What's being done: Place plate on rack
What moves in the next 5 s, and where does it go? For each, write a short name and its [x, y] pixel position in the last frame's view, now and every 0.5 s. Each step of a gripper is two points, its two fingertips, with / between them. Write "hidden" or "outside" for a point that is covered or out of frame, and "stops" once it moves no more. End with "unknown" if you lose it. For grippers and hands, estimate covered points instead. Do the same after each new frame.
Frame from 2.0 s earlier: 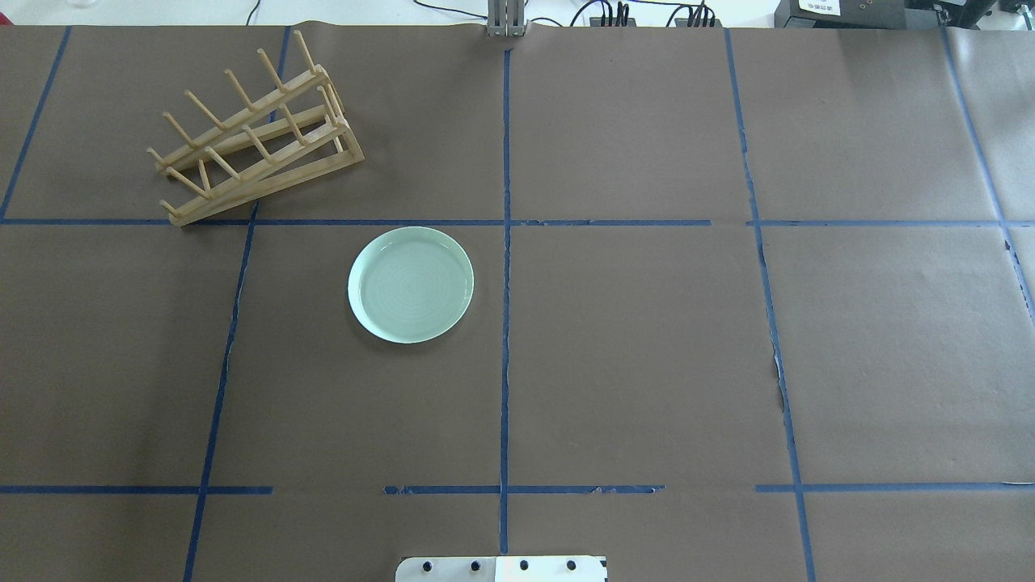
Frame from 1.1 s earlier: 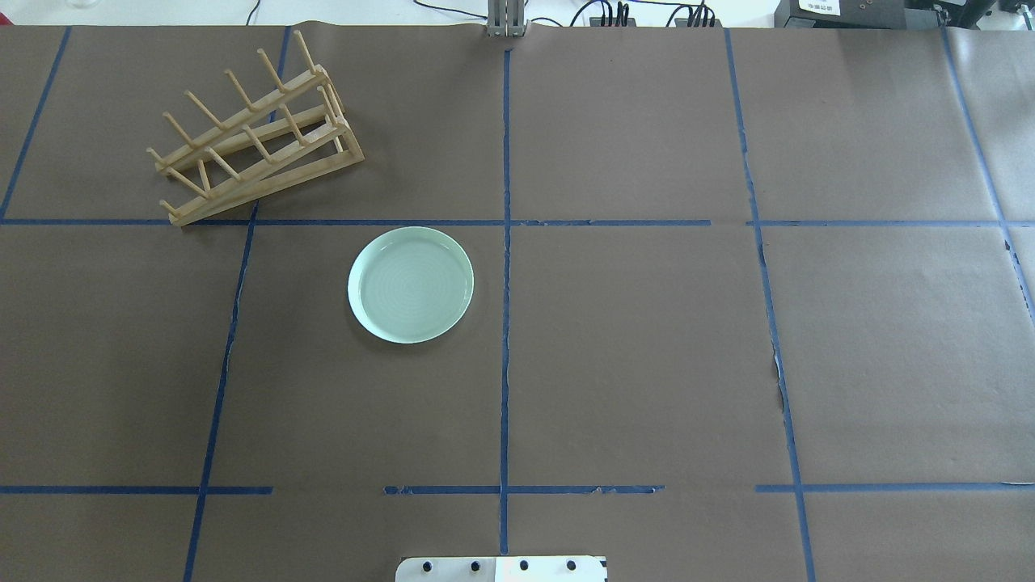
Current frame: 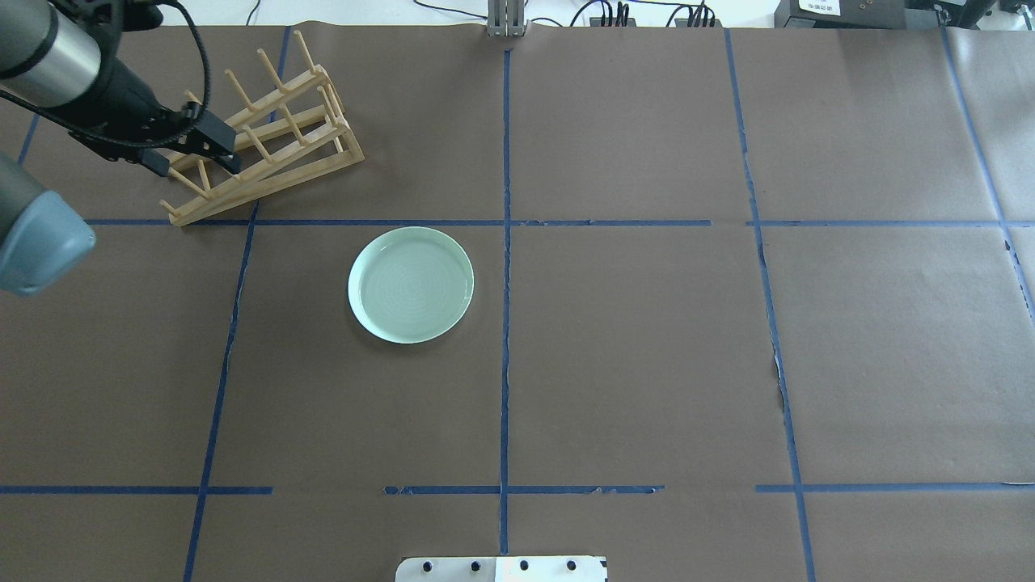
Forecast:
robot's left gripper: [171, 169]/[237, 167] [306, 216]/[372, 211] [390, 220]/[455, 215] [425, 262]/[484, 261] [437, 279]/[489, 278] [441, 279]/[487, 279] [443, 281]/[483, 280] [447, 281]/[480, 281] [453, 282]/[482, 282] [457, 284]/[481, 284] [469, 283]/[471, 283]

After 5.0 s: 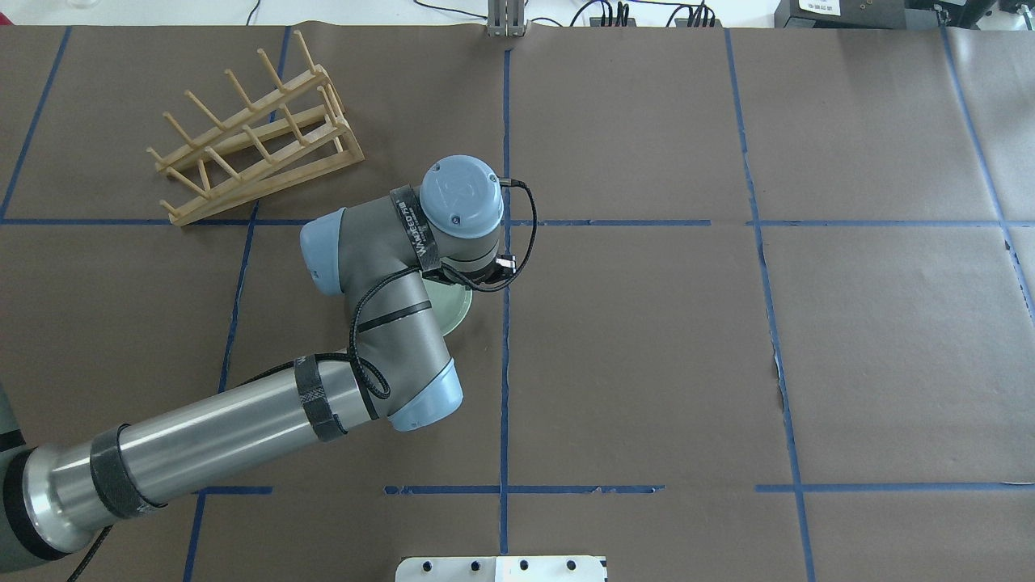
light green plate: [411, 285] [400, 272] [344, 237] [276, 188] [240, 160] [203, 132] [195, 133] [209, 92] [234, 42] [248, 17] [253, 10]
robot's left gripper: [470, 283]/[471, 283] [465, 268]/[467, 268] [409, 223]/[411, 223] [315, 131]/[318, 130] [247, 90]/[249, 90] [210, 97]/[211, 96] [175, 121]/[176, 120] [188, 60]/[188, 59] outside outside outside

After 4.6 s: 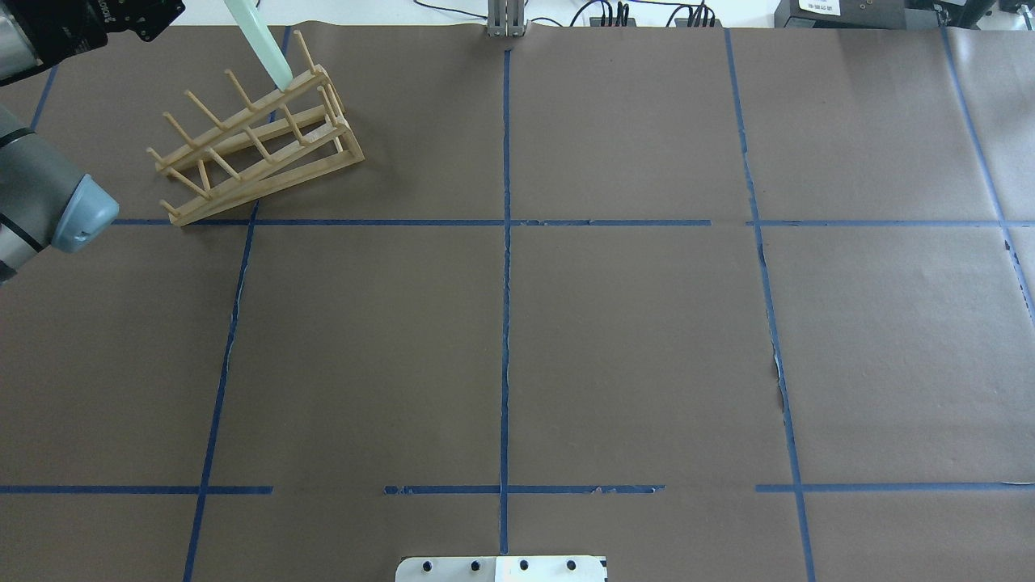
light green plate: [249, 15] [254, 9] [258, 3] [261, 1] [267, 7] [277, 23] [281, 40] [285, 51] [284, 56] [283, 57] [293, 65]
robot's left gripper: outside outside outside outside outside outside outside [272, 16]/[272, 14] [271, 22]/[271, 21] [270, 23]/[271, 21] [262, 35]/[270, 7]

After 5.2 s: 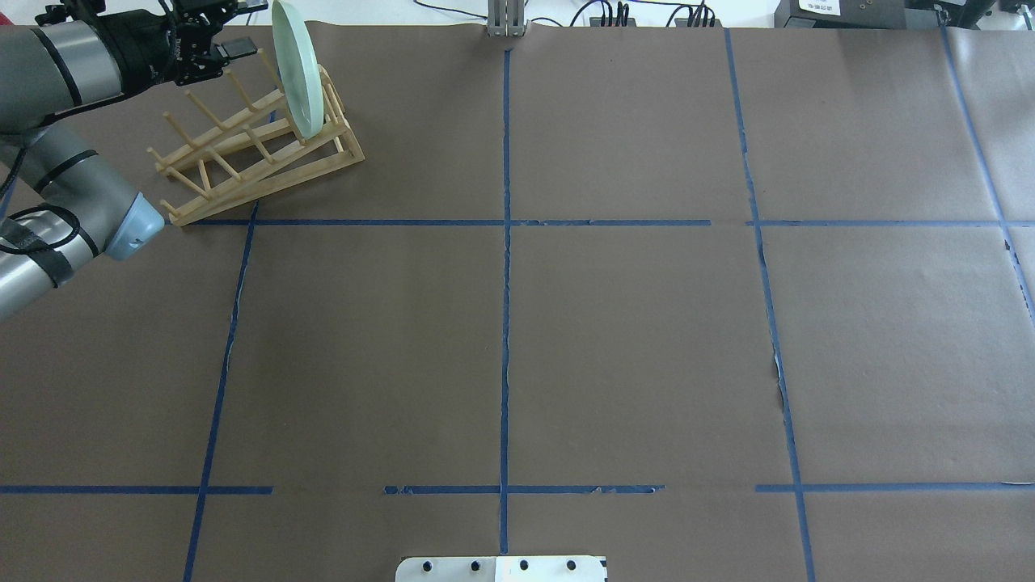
robot's left gripper: [256, 41]/[266, 1] [250, 39]/outside [177, 30]/[209, 10] [79, 45]/[129, 46] [15, 106]/[74, 117] outside/[10, 147] outside outside outside outside outside

